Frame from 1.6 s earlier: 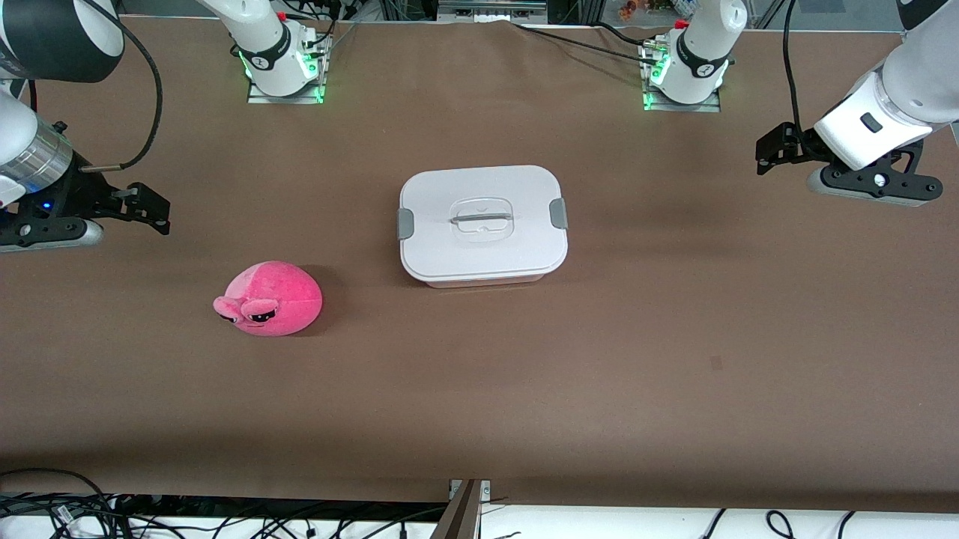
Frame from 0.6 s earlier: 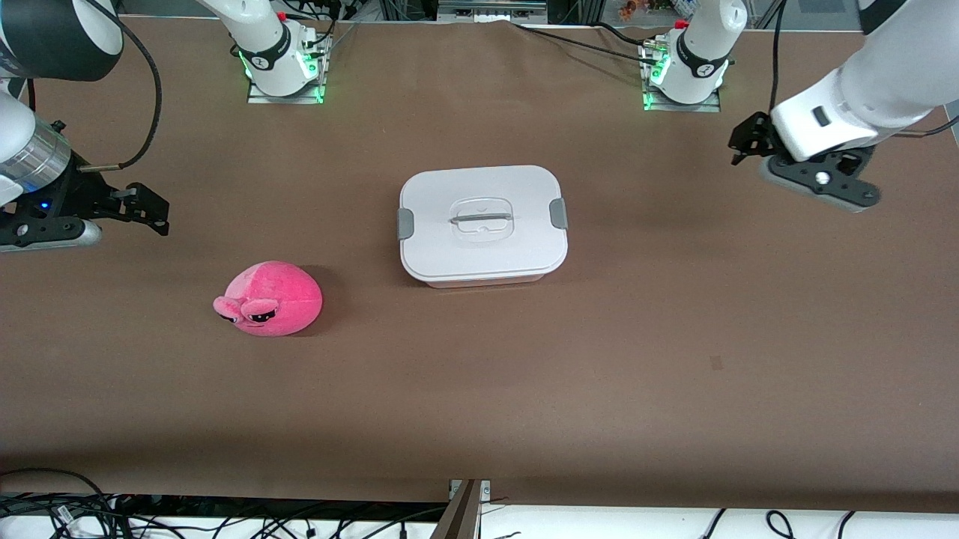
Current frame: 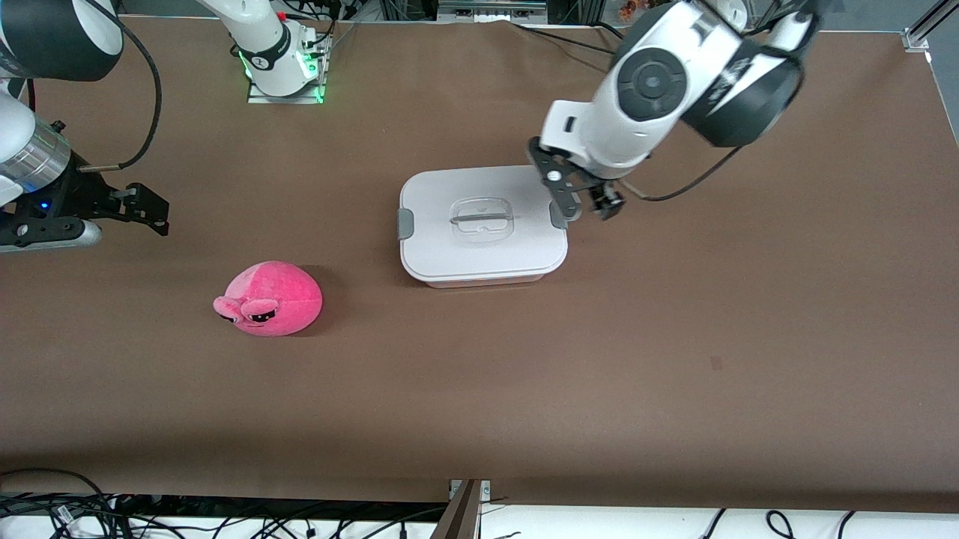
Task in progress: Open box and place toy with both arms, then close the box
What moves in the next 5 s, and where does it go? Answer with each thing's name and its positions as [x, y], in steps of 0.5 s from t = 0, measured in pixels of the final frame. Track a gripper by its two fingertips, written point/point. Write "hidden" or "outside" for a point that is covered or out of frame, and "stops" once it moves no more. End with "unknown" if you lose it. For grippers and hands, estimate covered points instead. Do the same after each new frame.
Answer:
white box lid with grey clips: [482, 223] [482, 223] [482, 223] [482, 222] [482, 218] [522, 198] [644, 195] [775, 215] [792, 229] [782, 231] [774, 229]
robot's left gripper: [570, 163]/[594, 207] [495, 167]/[504, 211] [483, 189]/[490, 230] [482, 206]/[484, 221] [481, 212]/[482, 215] [507, 180]/[507, 183] [644, 185]/[644, 189] [792, 214]/[792, 218] [799, 228]/[799, 232] [792, 230]/[792, 234] [782, 228]/[782, 232]
robot's right gripper: [101, 235]/[163, 231] [101, 235]/[163, 231] [101, 235]/[163, 231] [100, 236]/[162, 231] [101, 235]/[162, 231] [126, 227]/[186, 221] [136, 220]/[194, 211] [198, 272]/[247, 265] [227, 287]/[271, 282] [240, 296]/[274, 291] [252, 298]/[258, 296]

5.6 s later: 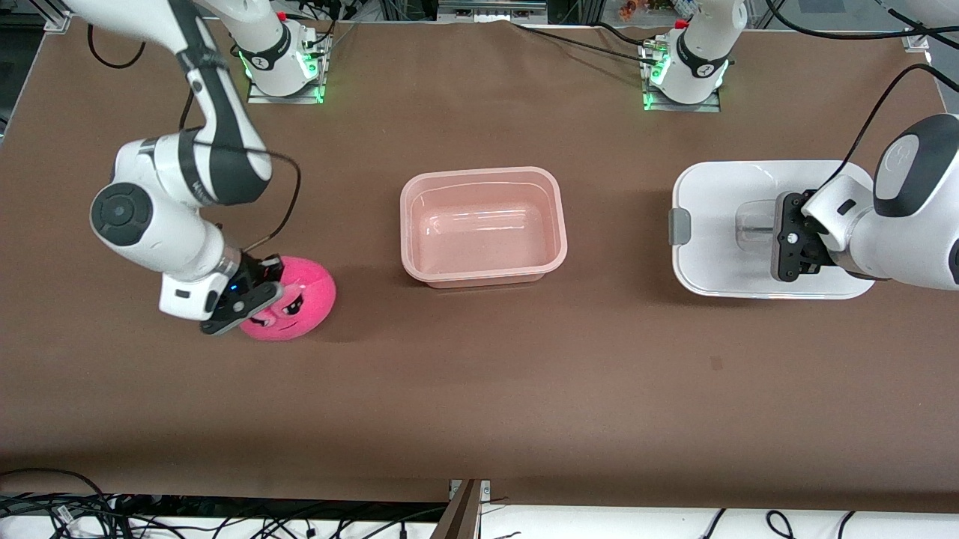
white box lid with grey clips: [773, 229] [773, 229] [773, 229] [773, 229] [773, 229] [773, 229] [767, 228] [721, 223] [676, 217] [623, 213] [528, 215]
pink plush toy: [286, 298] [366, 255] [419, 228] [444, 213] [446, 225] [461, 235] [476, 236] [482, 236] [488, 235] [493, 235] hidden
robot's left gripper: [782, 228]/[782, 232] [782, 228]/[782, 232] [782, 228]/[782, 232] [782, 228]/[782, 232] [781, 228]/[781, 232] [781, 228]/[781, 232] [781, 228]/[781, 232] [781, 228]/[780, 232] [748, 225]/[747, 228] [621, 210]/[621, 213] [515, 201]/[515, 204]
robot's right gripper: [267, 295]/[271, 293] [357, 245]/[360, 241] [416, 210]/[418, 206] [444, 197]/[444, 194] [448, 211]/[448, 208] [463, 231]/[464, 226] [488, 256]/[495, 230] [491, 266]/[507, 230] [388, 255]/[423, 217] [203, 200]/[263, 169] [108, 168]/[171, 156]

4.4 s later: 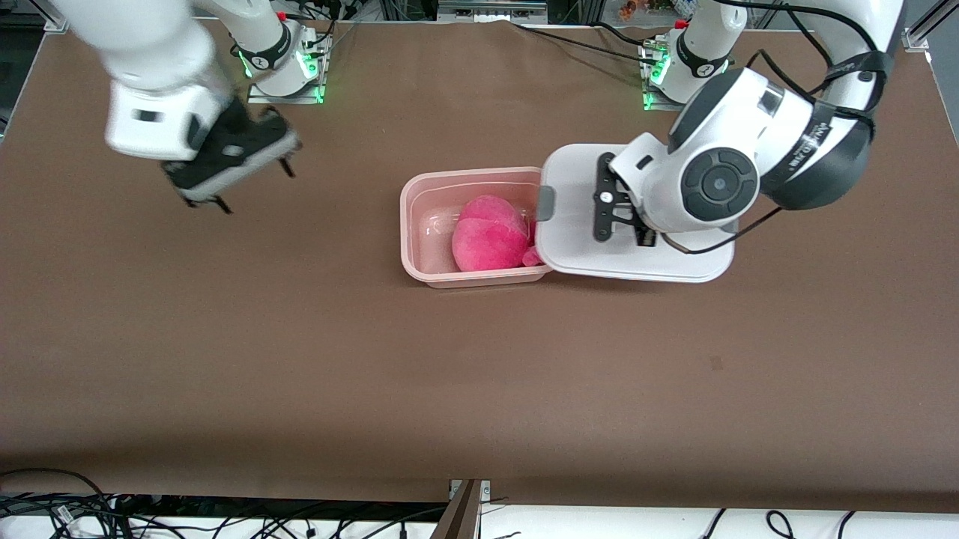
white box lid with grey clips: [637, 213] [541, 215] [497, 217] [491, 219] [485, 222] stops
robot's left gripper: [637, 208]/[637, 212] [526, 198]/[526, 202] [492, 211]/[492, 215] [487, 209]/[488, 213] [486, 212]/[487, 215] [483, 214]/[484, 217] [482, 214]/[483, 218] [483, 216]/[483, 219] [483, 216]/[483, 219] [485, 217]/[486, 225] [501, 193]/[507, 233]
robot's right gripper: [227, 208]/[284, 175] [115, 170]/[178, 156] [87, 170]/[151, 162] [79, 172]/[142, 167] [79, 176]/[142, 171] stops

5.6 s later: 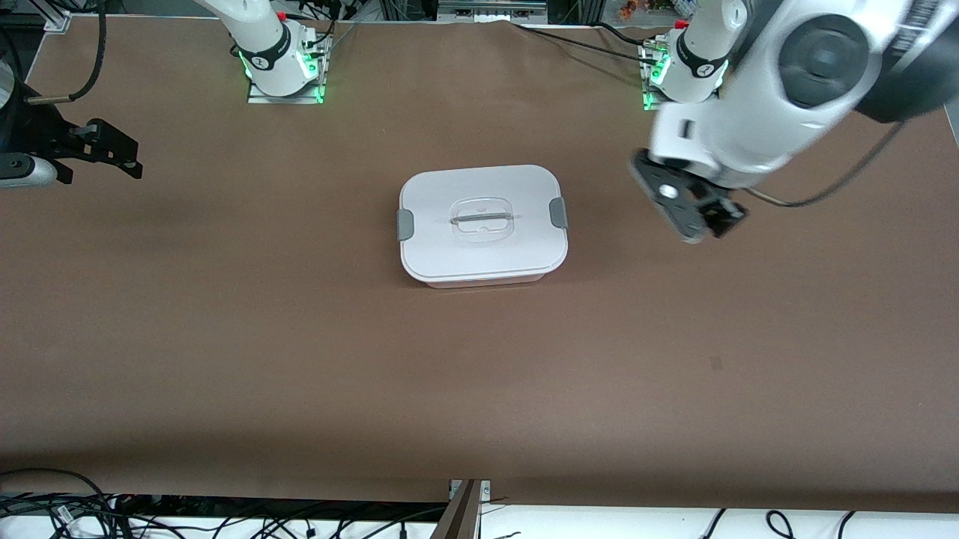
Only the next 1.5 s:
robot's left gripper: [665, 178]/[699, 224] [781, 199]/[832, 242] [820, 223]/[882, 252] [803, 196]/[866, 204]

